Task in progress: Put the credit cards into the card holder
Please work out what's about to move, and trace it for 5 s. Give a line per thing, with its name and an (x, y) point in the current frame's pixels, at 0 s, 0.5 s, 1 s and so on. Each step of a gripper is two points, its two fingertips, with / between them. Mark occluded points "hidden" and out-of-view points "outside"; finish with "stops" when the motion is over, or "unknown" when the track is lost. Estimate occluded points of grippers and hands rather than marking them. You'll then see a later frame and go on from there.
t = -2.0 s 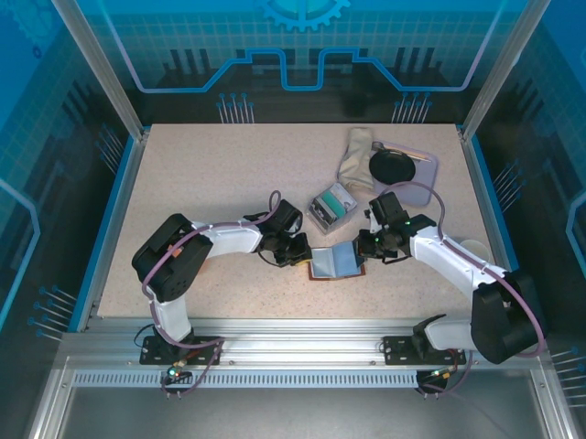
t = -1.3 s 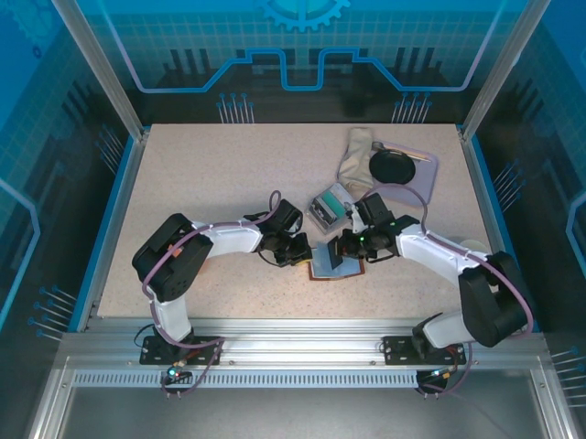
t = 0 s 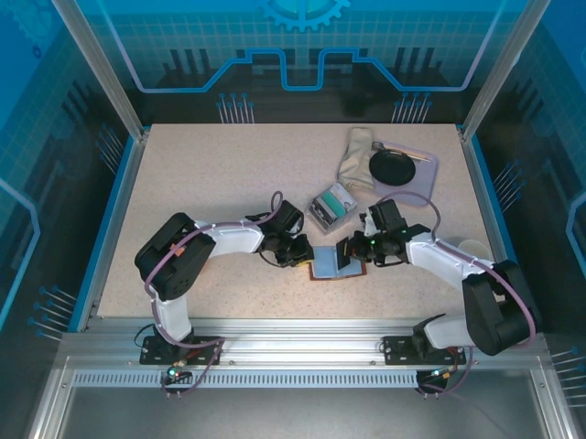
brown card holder with blue sleeves: (338, 262) (338, 262) (338, 262) (338, 262) (338, 262) (338, 262) (338, 262) (335, 261) (328, 260) (318, 258) (316, 258)
black credit card: (343, 253) (341, 256) (338, 259) (336, 262) (331, 260) (330, 259) (327, 260) (321, 261) (314, 260) (306, 258) (304, 257)
robot's left gripper: (308, 262)/(311, 261) (308, 262)/(310, 261) (308, 262)/(309, 262) (309, 262)/(310, 262) (309, 262)/(310, 262) (309, 262)/(310, 261) (309, 262)/(310, 261) (309, 261)/(309, 261) (295, 258)/(296, 258) (279, 254)/(290, 251) (296, 232)/(307, 227)
robot's right gripper: (347, 252)/(347, 252) (342, 257)/(342, 257) (341, 258)/(341, 258) (341, 262)/(342, 262) (338, 258)/(339, 258) (333, 259)/(339, 262) (334, 260)/(337, 260) (329, 259)/(331, 260) (336, 244)/(342, 245) (335, 252)/(340, 252) (331, 224)/(344, 224)

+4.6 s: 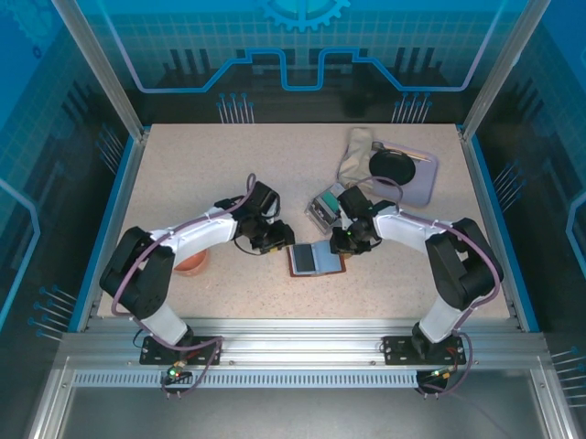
robot's left gripper: (280, 248)/(291, 244) (297, 232)/(309, 226) (300, 219)/(311, 209) (308, 213)/(316, 205) (310, 213)/(316, 207) (307, 212)/(311, 210) stops
robot's right gripper: (335, 251)/(341, 251) (334, 213)/(348, 213) (332, 199)/(343, 197) (333, 203)/(341, 201) (333, 202)/(341, 200) (330, 207)/(339, 203) (332, 205)/(337, 202) stops

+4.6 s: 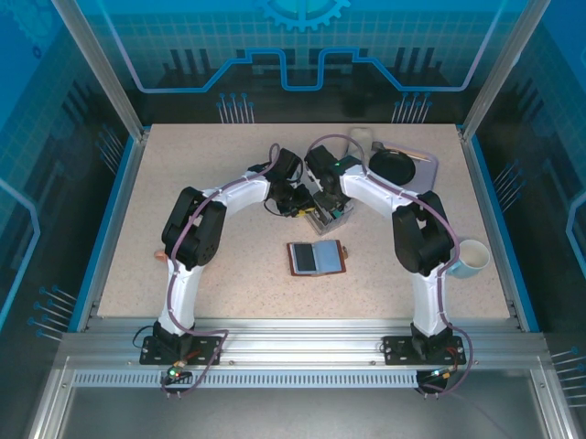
teal credit card: (331, 206) (331, 206) (332, 205) (333, 203) (334, 200) (335, 194) (333, 186) (330, 177) (330, 177) (330, 180) (329, 185)
robot's left gripper: (306, 212)/(310, 210) (306, 212)/(310, 210) (306, 212)/(310, 210) (306, 212)/(310, 210) (305, 213)/(312, 210) (297, 211)/(312, 201) (313, 187)/(321, 172) (329, 178)/(330, 174) (330, 174)/(330, 173) (327, 181)/(329, 177) (325, 183)/(326, 181)
robot's right gripper: (333, 204)/(339, 200) (334, 201)/(338, 199) (335, 200)/(335, 200) (336, 196)/(336, 196) (337, 197)/(337, 197) (341, 192)/(341, 192) (343, 179)/(343, 179) (339, 175)/(339, 175) (335, 175)/(337, 178) (337, 180)/(337, 180) (338, 182)/(338, 182)

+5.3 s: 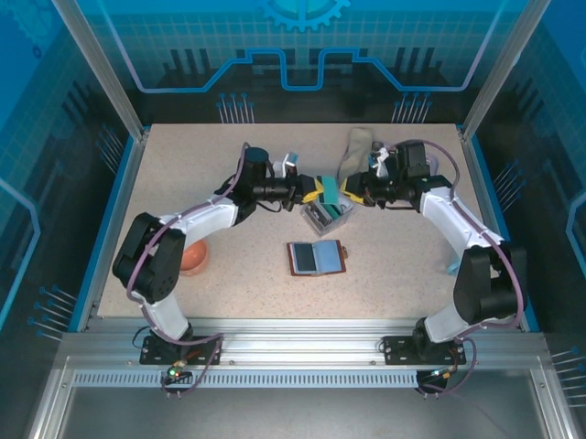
teal credit card: (328, 190) (315, 255) (312, 256) (314, 258) (315, 257) (312, 258) (312, 257) (312, 257) (313, 256) (316, 256) (318, 257)
robot's left gripper: (322, 190)/(322, 190) (311, 254)/(311, 254) (309, 255)/(309, 255) (310, 257)/(311, 257) (312, 257)/(313, 257) (307, 259)/(308, 258) (314, 256)/(316, 256) (304, 257)/(305, 257) (307, 257)/(309, 256) stops
robot's right gripper: (341, 189)/(345, 193) (334, 243)/(351, 244) (336, 251)/(349, 251) (339, 254)/(345, 254) stops

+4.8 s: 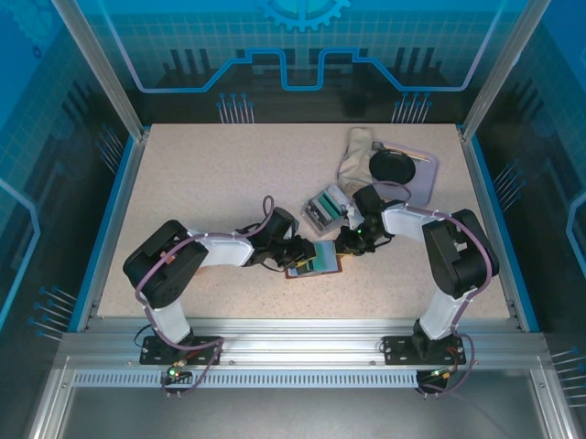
robot's left gripper: (309, 259)/(314, 256) (309, 258)/(311, 257) (315, 255)/(318, 254) (316, 256)/(319, 254) (317, 255)/(323, 253) (310, 248)/(322, 245) (299, 248)/(312, 245) (288, 222)/(303, 213) (297, 217)/(311, 207) stops
robot's right gripper: (337, 253)/(340, 253) (337, 253)/(340, 253) (337, 253)/(340, 253) (337, 253)/(340, 253) (337, 253)/(340, 253) (338, 251)/(346, 252) (342, 233)/(355, 234) (338, 186)/(355, 189) (327, 199)/(341, 205) (335, 201)/(352, 202) (335, 203)/(351, 198)

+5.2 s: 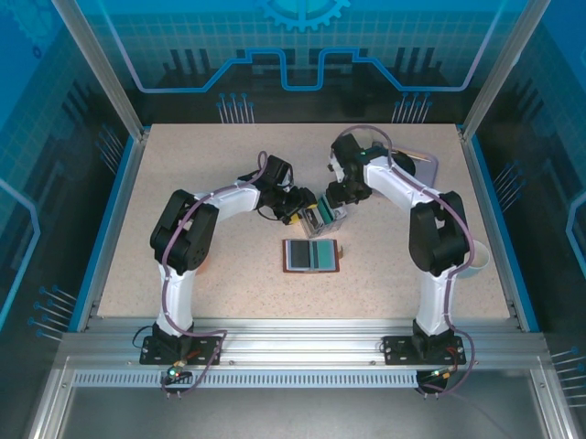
white credit card: (337, 207) (337, 207) (339, 206) (339, 206) (339, 206) (339, 205) (339, 204) (338, 214) (336, 246) stops
robot's left gripper: (301, 218)/(314, 207) (301, 217)/(314, 207) (301, 217)/(314, 207) (301, 217)/(314, 207) (302, 217)/(315, 207) (302, 217)/(315, 207) (302, 217)/(315, 207) (298, 211)/(314, 199) (276, 250)/(292, 240) (283, 253)/(291, 248) (288, 258)/(293, 256)
robot's right gripper: (335, 204)/(351, 199) (335, 206)/(350, 200) (338, 205)/(350, 199) (339, 204)/(349, 199) (340, 203)/(347, 199) (343, 200)/(347, 197) (340, 194)/(340, 194) (345, 214)/(345, 214) (342, 247)/(342, 247) (342, 253)/(342, 253) (337, 250)/(338, 250)

